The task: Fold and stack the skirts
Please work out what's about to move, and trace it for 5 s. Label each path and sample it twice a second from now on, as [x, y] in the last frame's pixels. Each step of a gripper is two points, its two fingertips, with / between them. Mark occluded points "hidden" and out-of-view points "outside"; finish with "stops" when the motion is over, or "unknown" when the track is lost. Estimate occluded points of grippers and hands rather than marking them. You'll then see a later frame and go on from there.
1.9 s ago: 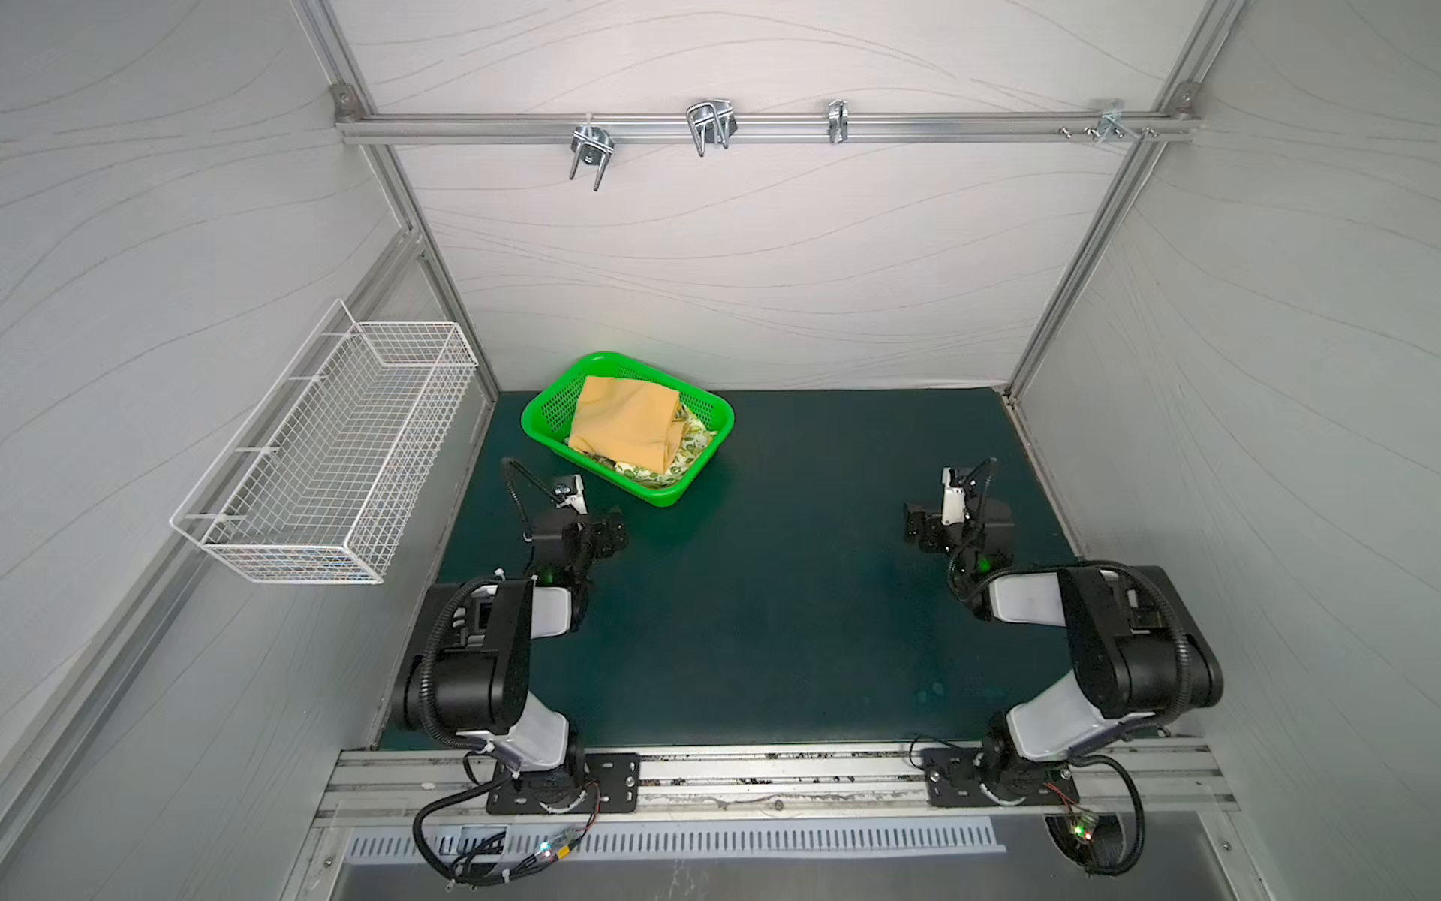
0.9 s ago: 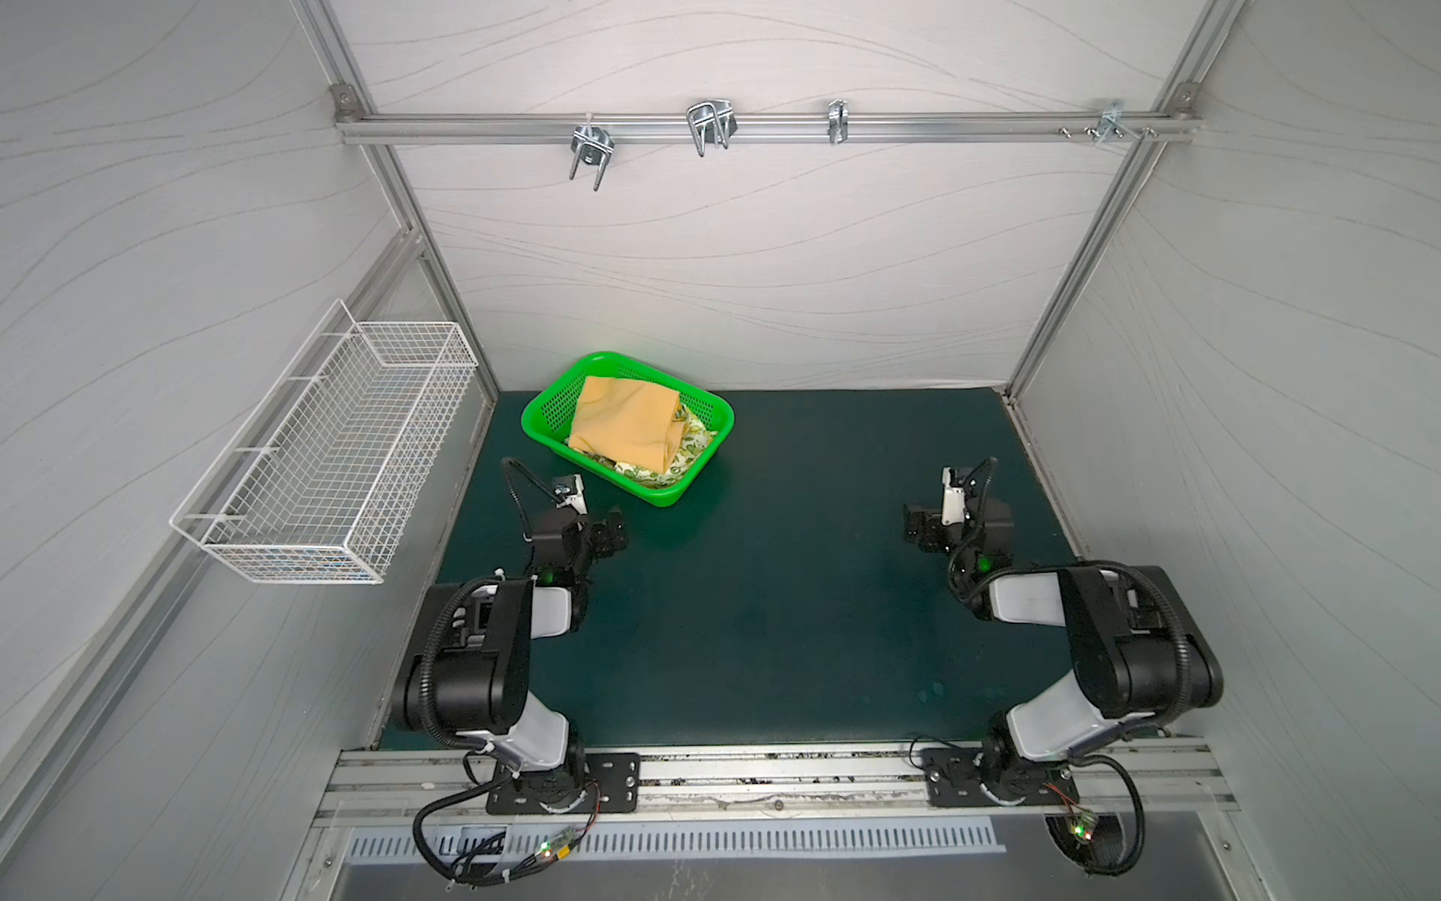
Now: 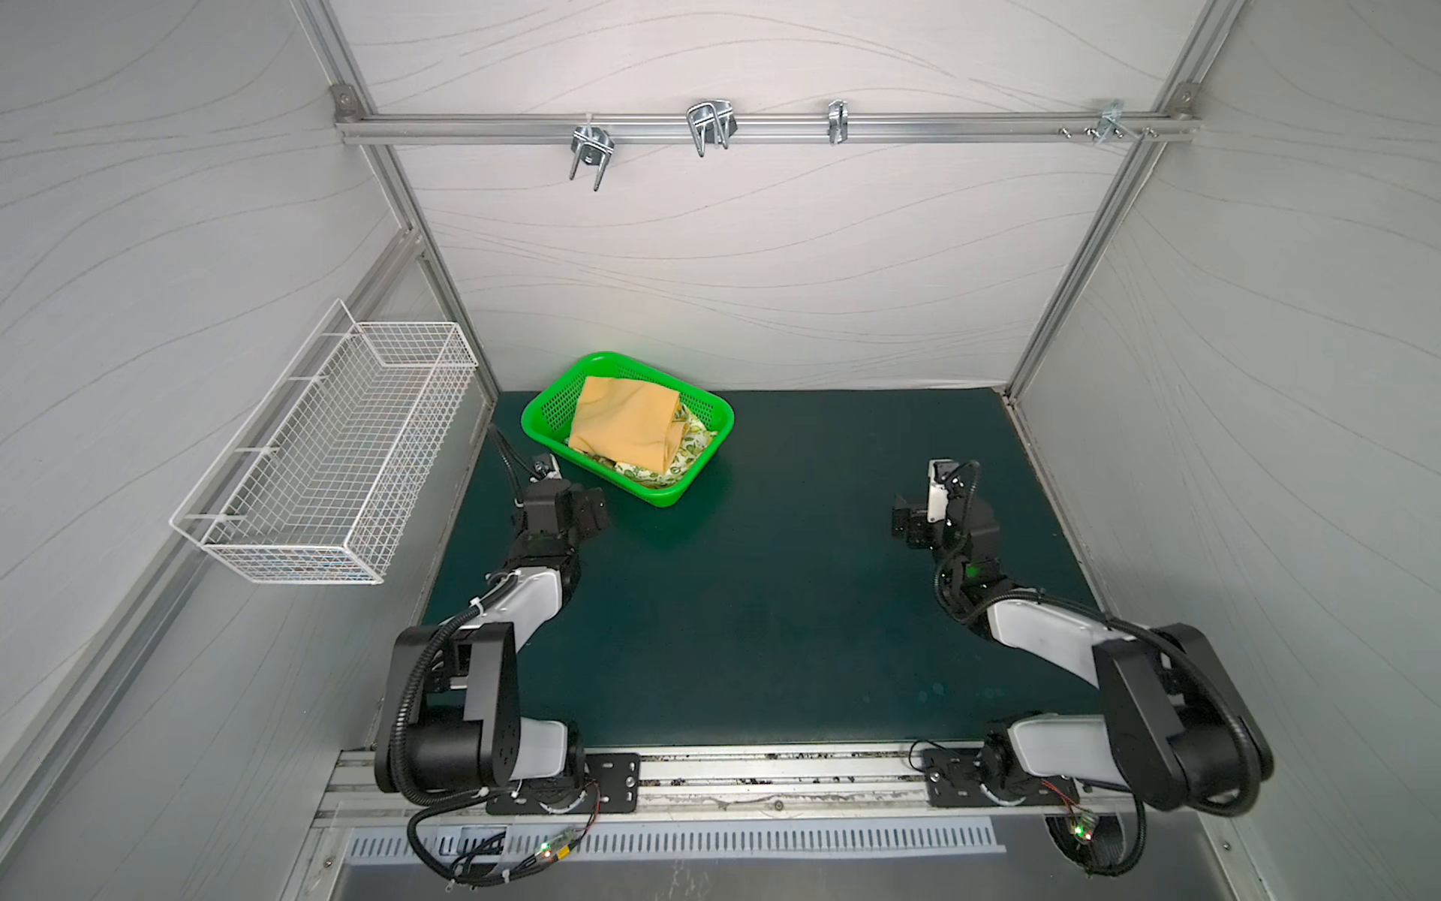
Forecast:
yellow skirt: [626, 421] [626, 421] [626, 421] [626, 421] [626, 421] [630, 419] [650, 417] [733, 470] [798, 535] [829, 574] [829, 574]
robot's left gripper: [537, 509]/[592, 494] [572, 499]/[630, 491] [606, 437]/[657, 417] [612, 459]/[650, 429] [611, 462]/[639, 437] [624, 438]/[625, 437] [663, 390]/[664, 390] [749, 410]/[750, 409] [847, 517]/[849, 517] [823, 548]/[872, 550] [694, 562]/[742, 549]
robot's right gripper: [898, 496]/[954, 493] [879, 469]/[935, 464] [854, 445]/[907, 442] [852, 455]/[905, 452] [849, 463]/[900, 462] [847, 468]/[898, 468] [850, 465]/[901, 465] [875, 452]/[931, 454] [951, 446]/[1008, 468] [941, 458]/[998, 478] [835, 535]/[888, 531]

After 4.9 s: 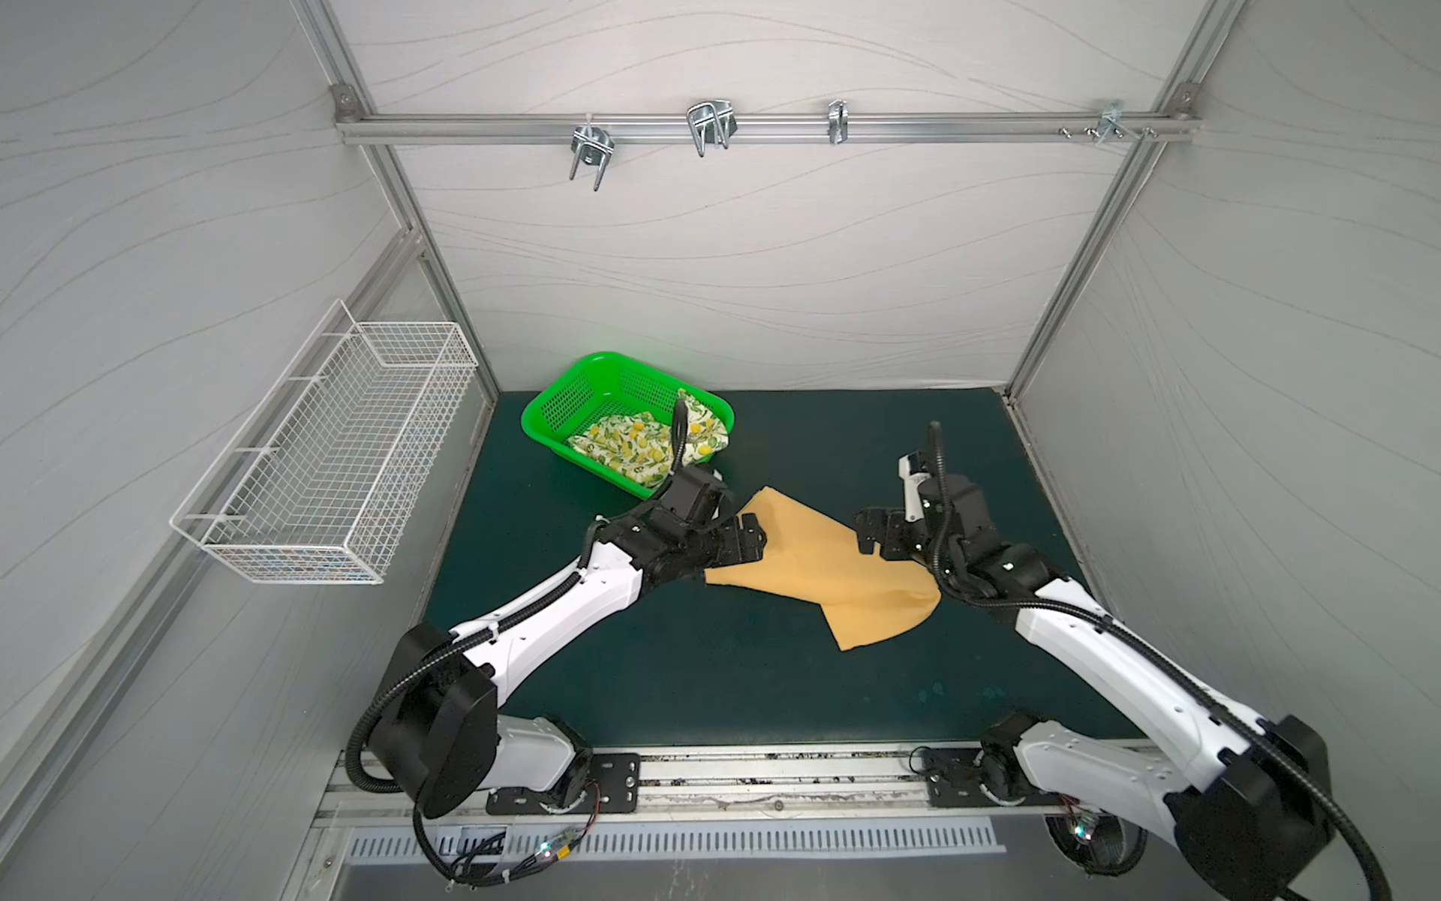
yellow skirt: [829, 574] [829, 574] [829, 573] [830, 564] [828, 562] [820, 563] [777, 564] [723, 565] [757, 564] [782, 561] [795, 557]
robot's left gripper: [713, 545]/[763, 535] [691, 573]/[733, 558] [714, 565]/[726, 560] [734, 530]/[735, 529] [745, 499]/[746, 498] [744, 502]/[745, 501] [719, 479]/[720, 478] [727, 451]/[729, 451] [782, 487]/[783, 486] [870, 460]/[871, 460] [837, 464]/[878, 445]
robot's right gripper: [854, 516]/[909, 517] [807, 565]/[858, 552] [803, 566]/[855, 552] [790, 587]/[840, 567] [757, 603]/[805, 572] [771, 571]/[788, 561] [739, 562]/[741, 560] [783, 500]/[785, 499] [847, 542]/[885, 560] [871, 550]/[919, 562] [868, 557]/[921, 563]

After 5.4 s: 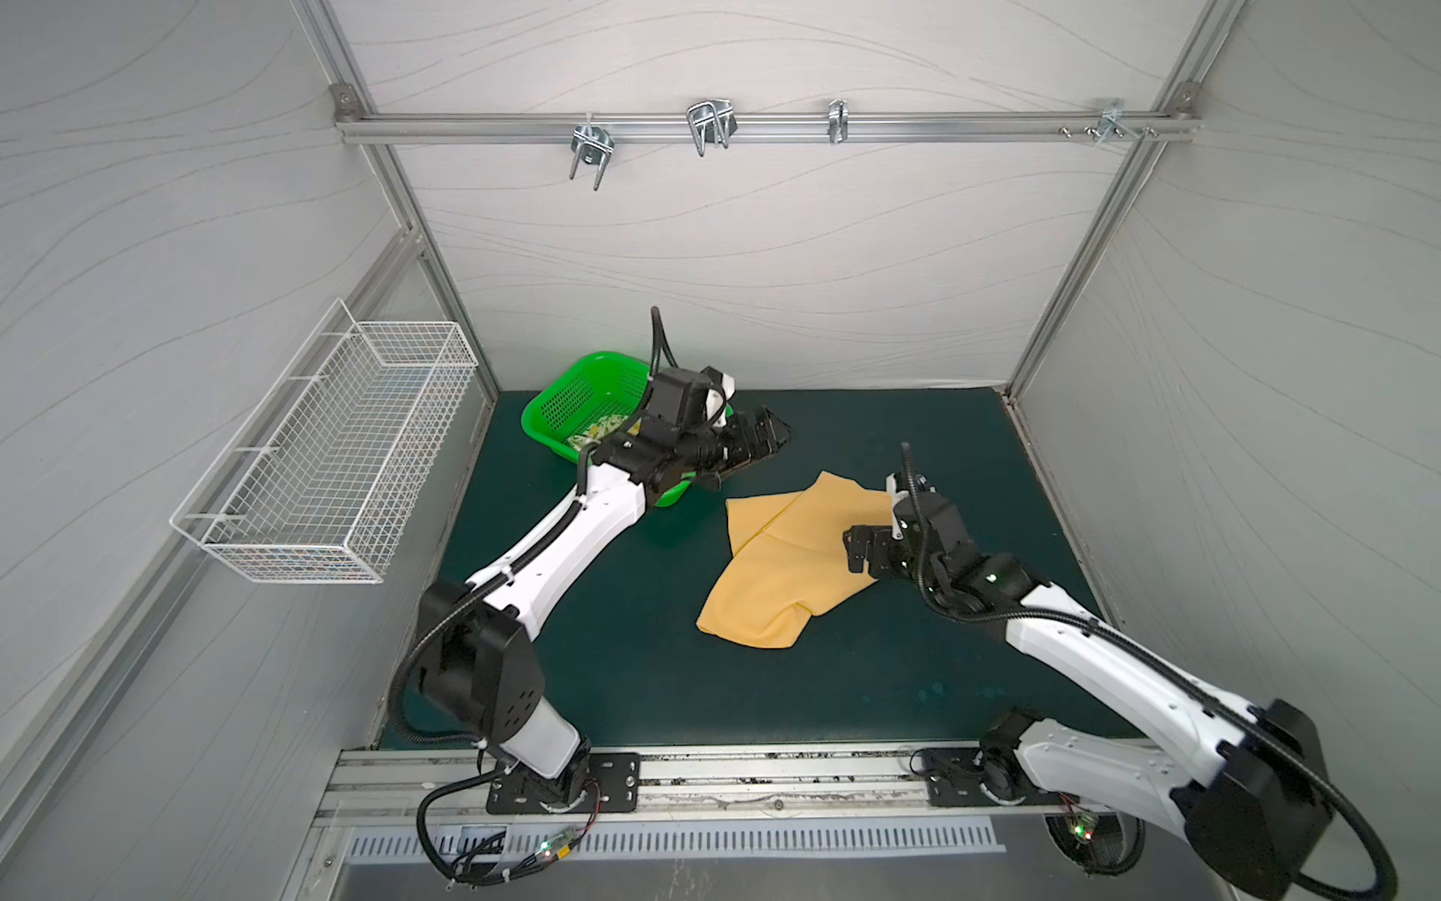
yellow skirt: [806, 554] [806, 554] [806, 554] [806, 554] [806, 554] [806, 554] [807, 554] [813, 541] [825, 482] [827, 471] [817, 508]
robot's left gripper: [751, 456]/[794, 434] [693, 567]/[737, 551] [687, 619]/[723, 608] [705, 623]/[723, 617] [709, 622]/[721, 618] [709, 622]/[721, 618] [710, 621]/[721, 618] [722, 566]/[723, 566] [736, 447]/[737, 446] [747, 421]/[748, 420] [709, 508]/[710, 507]
robot's right gripper: [846, 536]/[901, 536] [812, 495]/[863, 493] [797, 487]/[845, 485] [790, 481]/[837, 479] [795, 483]/[838, 480] [806, 480]/[830, 478] [821, 481]/[822, 481] [828, 457]/[829, 457] [886, 413]/[887, 414] [933, 425]/[934, 425] [890, 543]/[891, 543]

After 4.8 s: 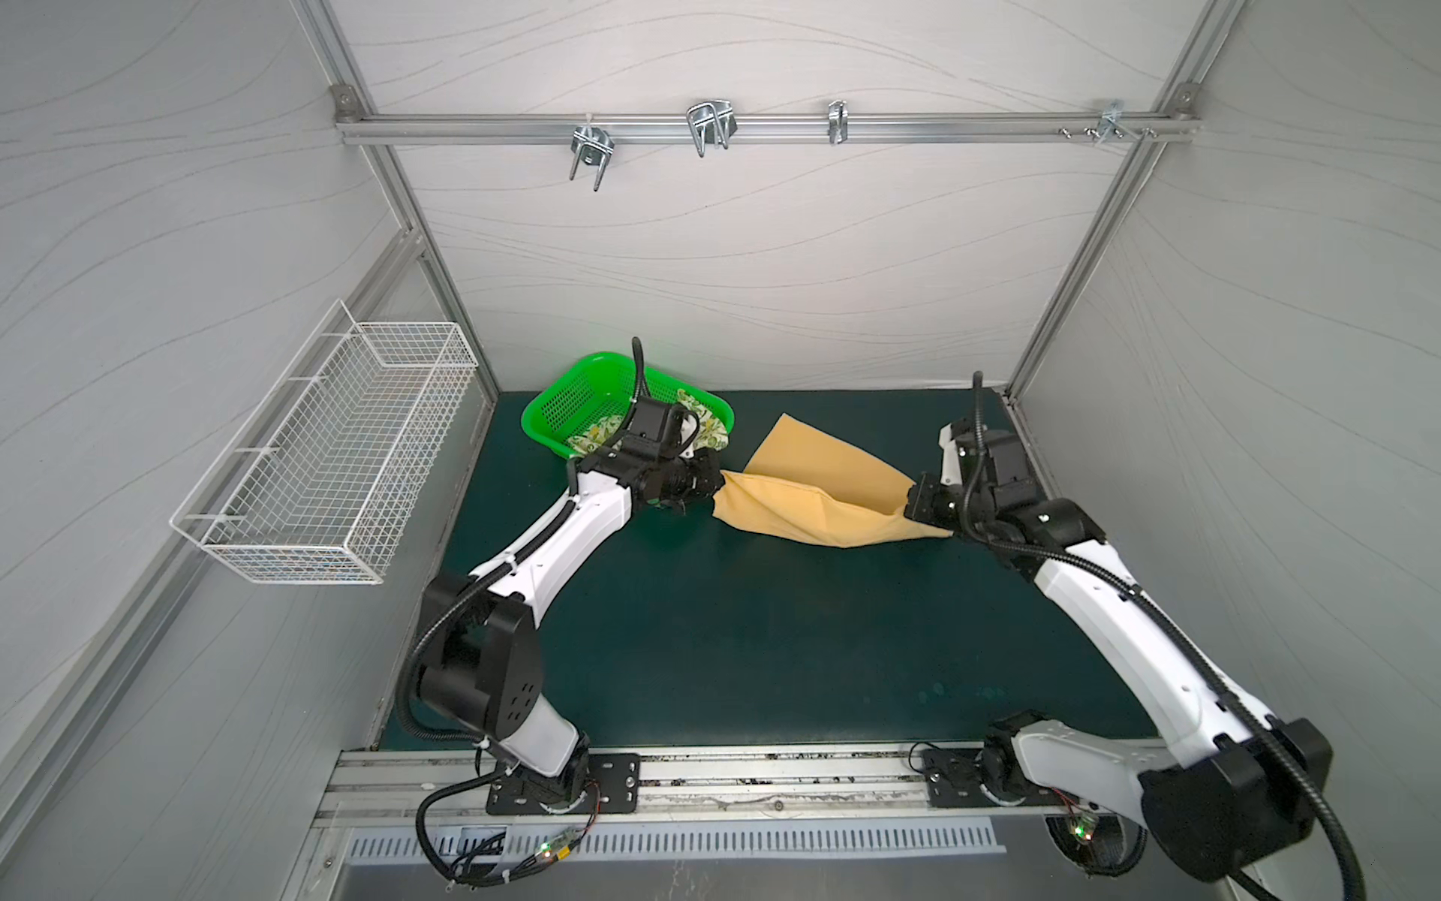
yellow skirt: [824, 489] [810, 530] [801, 552] [788, 565] stops
robot's left gripper: [721, 481]/[722, 480] [691, 547]/[692, 547] [666, 577]/[667, 576] [633, 583]/[648, 576] [600, 594]/[651, 568] [608, 626]/[656, 597] [621, 628]/[648, 611] [622, 614]/[639, 602] [627, 607]/[628, 606] [625, 575]/[626, 574] [625, 570]/[626, 569]
robot's right gripper: [910, 492]/[911, 493] [865, 604]/[867, 604] [830, 644]/[859, 641] [804, 608]/[862, 594] [791, 616]/[844, 591] [779, 669]/[825, 629] [777, 681]/[822, 637] [779, 684]/[824, 640] [780, 688]/[824, 644] [780, 720]/[813, 674] [780, 715]/[808, 677]

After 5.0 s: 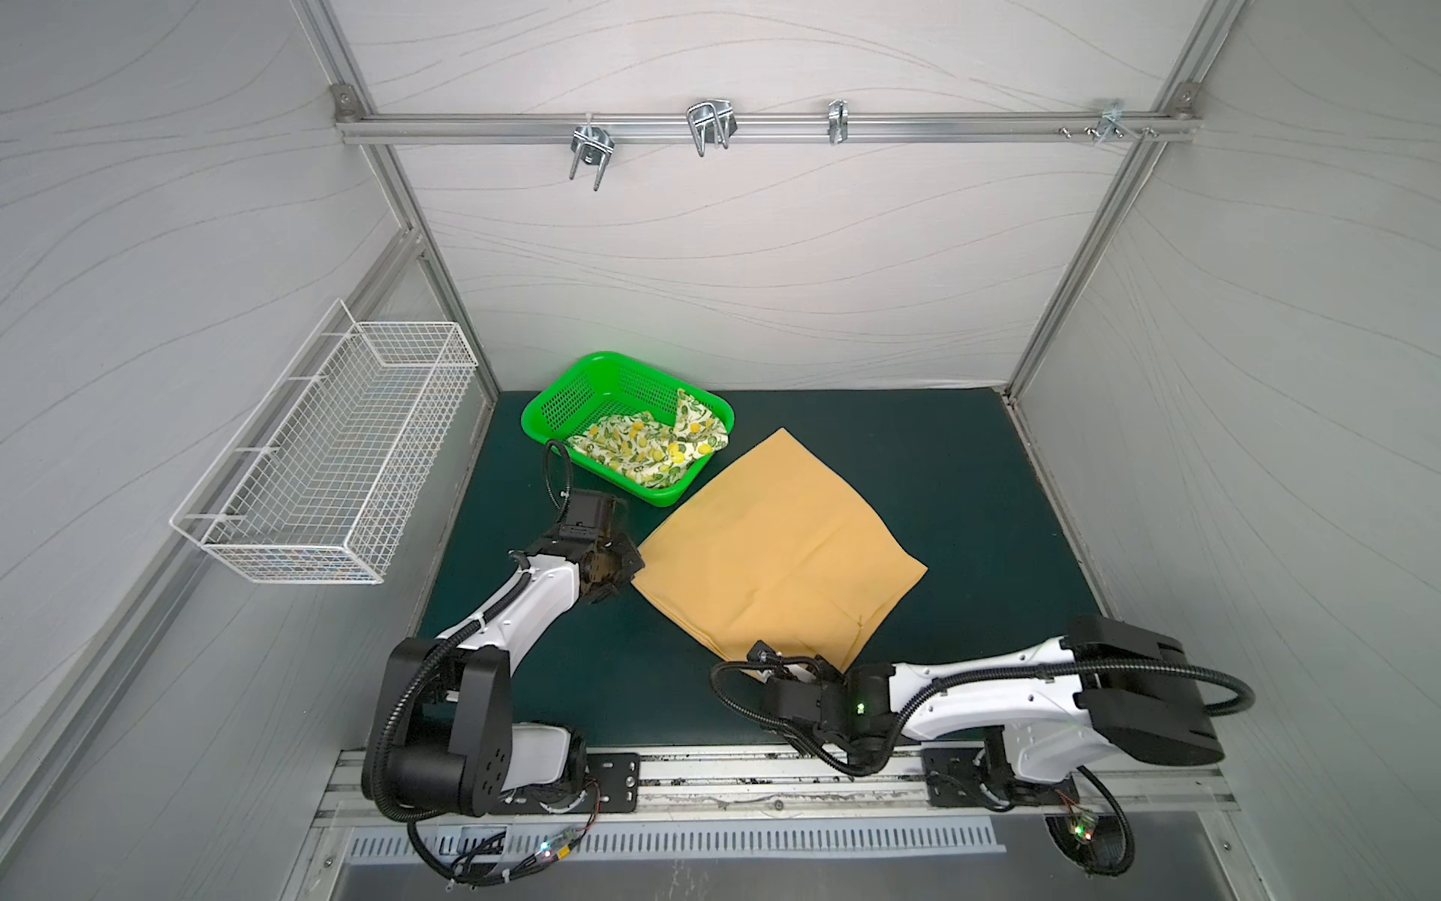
robot's left gripper: [625, 570]/[626, 569] [625, 569]/[627, 568] [624, 549]/[626, 549] [661, 535]/[663, 534] [715, 475]/[717, 474] [769, 463]/[770, 463] [782, 456]/[783, 456] [789, 467]/[793, 465] [781, 472]/[796, 464] [764, 480]/[788, 467] [733, 509]/[774, 489]
robot's right gripper: [780, 715]/[808, 677] [799, 694]/[805, 688] [784, 704]/[786, 702] [807, 685]/[808, 683] [850, 657]/[852, 656] [881, 641]/[883, 641] [888, 623]/[890, 624] [891, 617]/[894, 618] [895, 616]/[898, 617] [900, 602]/[922, 612] [878, 597]/[923, 614]

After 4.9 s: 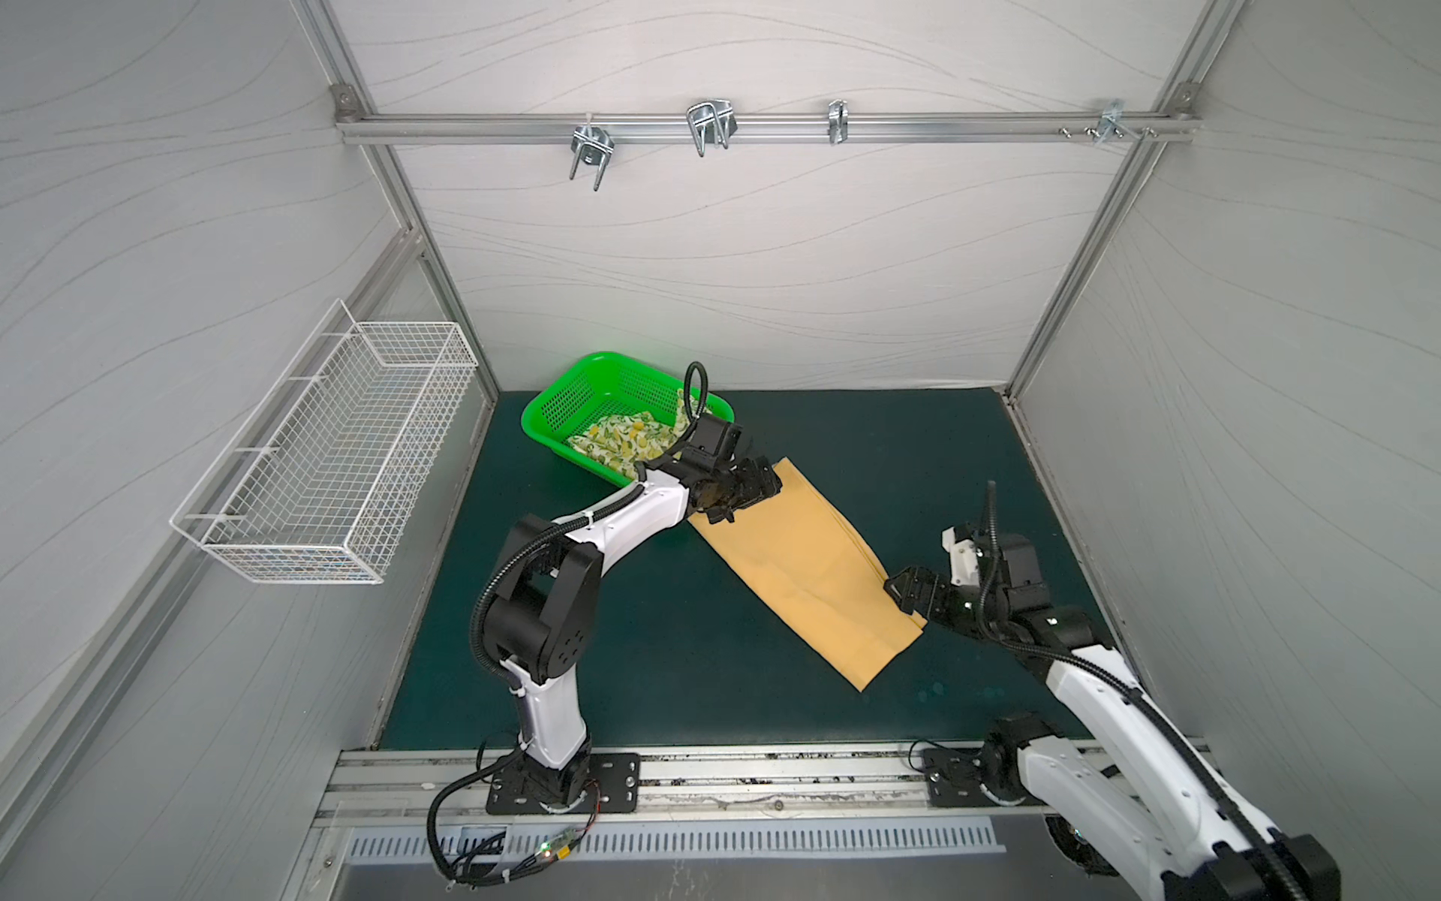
robot's left gripper: [738, 503]/[779, 483] [715, 525]/[755, 504] [712, 523]/[751, 503] [709, 558]/[748, 538] [721, 606]/[763, 589] [707, 612]/[752, 594] [703, 609]/[748, 592] [706, 597]/[751, 581] [709, 593]/[755, 577] [733, 573]/[778, 557] [748, 576]/[790, 559]
robot's right gripper: [885, 586]/[930, 604] [864, 622]/[909, 640] [865, 607]/[910, 630] [861, 566]/[903, 590] [868, 514]/[911, 536] [855, 581]/[900, 596] [848, 585]/[891, 605] [849, 567]/[891, 586] [842, 559]/[883, 581] [848, 518]/[889, 538] [844, 510]/[884, 531]

